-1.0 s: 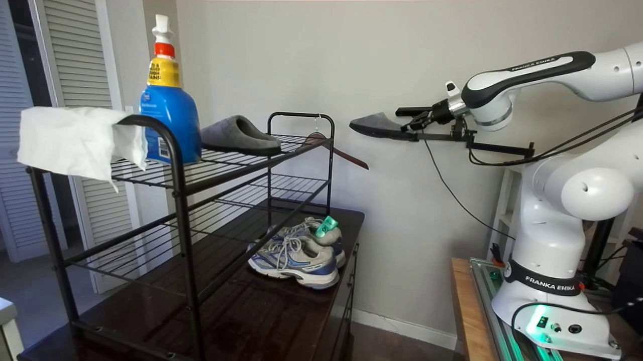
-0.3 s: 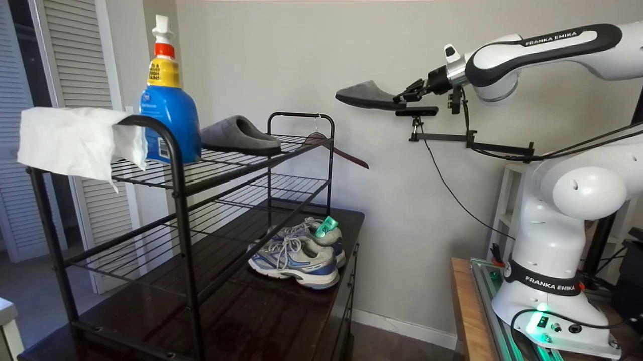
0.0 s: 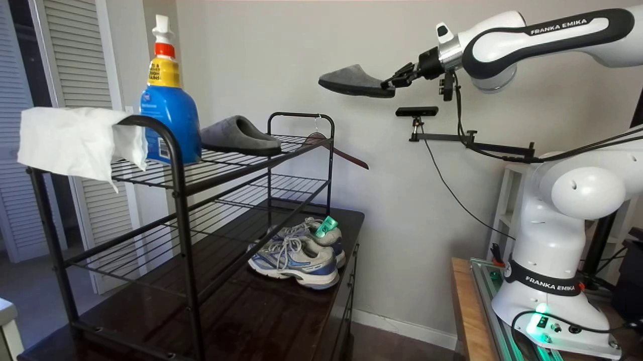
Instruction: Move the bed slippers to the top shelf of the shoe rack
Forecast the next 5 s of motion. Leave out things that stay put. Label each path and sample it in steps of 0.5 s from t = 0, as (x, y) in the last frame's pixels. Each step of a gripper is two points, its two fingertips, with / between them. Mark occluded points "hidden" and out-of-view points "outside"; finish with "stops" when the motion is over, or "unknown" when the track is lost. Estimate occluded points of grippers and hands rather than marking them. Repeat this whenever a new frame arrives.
gray bed slipper: (356, 83) (334, 80) (330, 90) (320, 97) (299, 94) (280, 98) (261, 104) (256, 98) (260, 111) (263, 121) (265, 131)
gripper: (382, 86)/(381, 86) (357, 81)/(357, 81) (351, 90)/(350, 91) (344, 96)/(344, 96) (327, 93)/(327, 94) (309, 93)/(309, 94) (289, 100)/(289, 101) (283, 92)/(283, 93) (285, 103)/(284, 104) (281, 109)/(280, 109) (280, 120)/(279, 123)

